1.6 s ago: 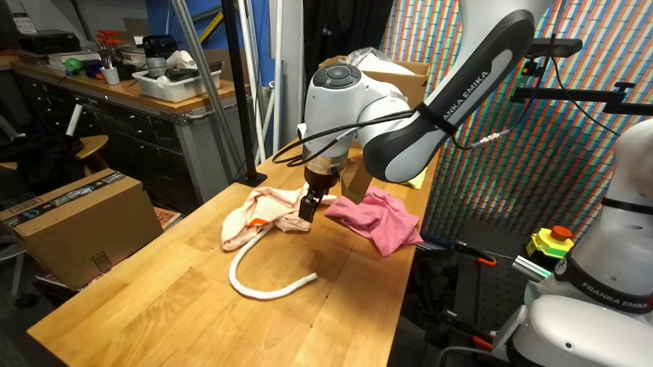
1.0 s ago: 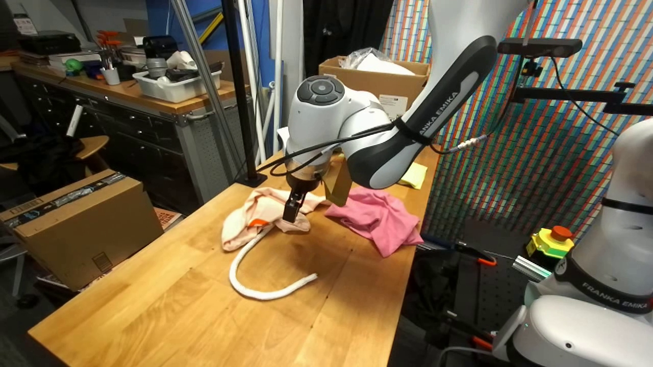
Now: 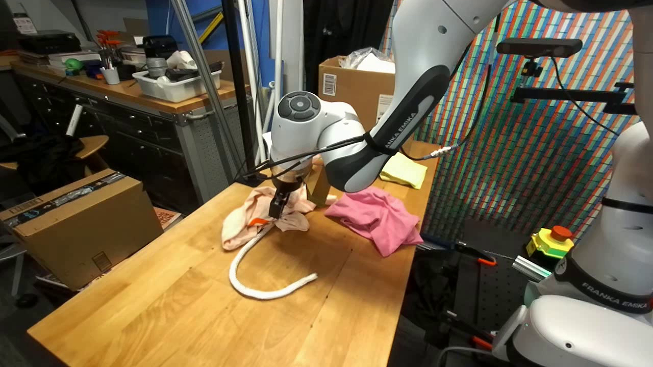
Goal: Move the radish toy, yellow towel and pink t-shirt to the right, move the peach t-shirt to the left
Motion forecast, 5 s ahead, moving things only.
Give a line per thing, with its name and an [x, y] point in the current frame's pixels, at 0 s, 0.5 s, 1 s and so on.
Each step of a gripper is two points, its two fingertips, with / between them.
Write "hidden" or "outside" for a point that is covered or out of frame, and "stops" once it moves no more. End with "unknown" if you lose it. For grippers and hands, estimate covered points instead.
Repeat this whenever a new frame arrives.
peach t-shirt: [265, 214] [265, 212] [264, 211] [263, 206] [251, 198] [238, 207] [228, 227] [236, 264] [248, 285] [245, 261] [232, 219]
gripper: [288, 189]/[277, 214] [286, 190]/[275, 211] [280, 199]/[276, 206] [276, 195]/[274, 198] [263, 179]/[260, 182] [247, 173]/[244, 176] [237, 194]/[234, 197] [246, 232]/[244, 236] [270, 279]/[269, 282] [258, 248]/[256, 251] [242, 175]/[240, 178]

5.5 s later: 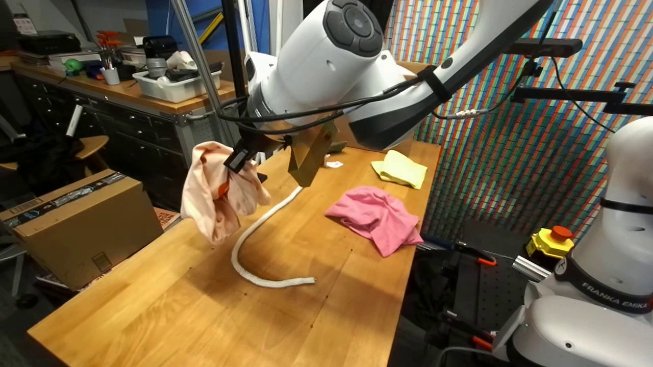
peach t-shirt: [219, 191] [216, 202] [219, 212] [247, 200] [284, 211] [314, 235] [314, 271] [304, 304] [290, 315] [277, 326] [277, 339]
gripper: [233, 160]/[230, 163] [228, 170]/[226, 174] [231, 176]/[228, 180] [254, 163]/[252, 167] [285, 168]/[284, 172] [312, 186]/[312, 189] [305, 224]/[307, 227] [295, 253]/[297, 255] [280, 267]/[281, 269] [267, 287]/[267, 289] [268, 304]/[267, 306]

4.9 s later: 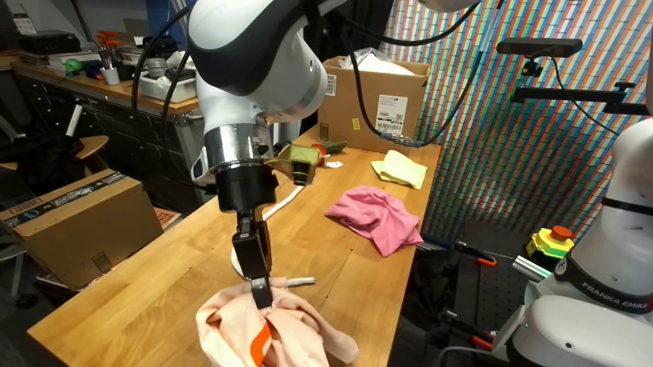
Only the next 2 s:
peach t-shirt: [269, 334] [296, 351] stops
gripper: [267, 300]/[266, 302] [272, 306]/[268, 314] [283, 287]/[273, 307] [306, 238]/[295, 261] [328, 208]/[319, 228]

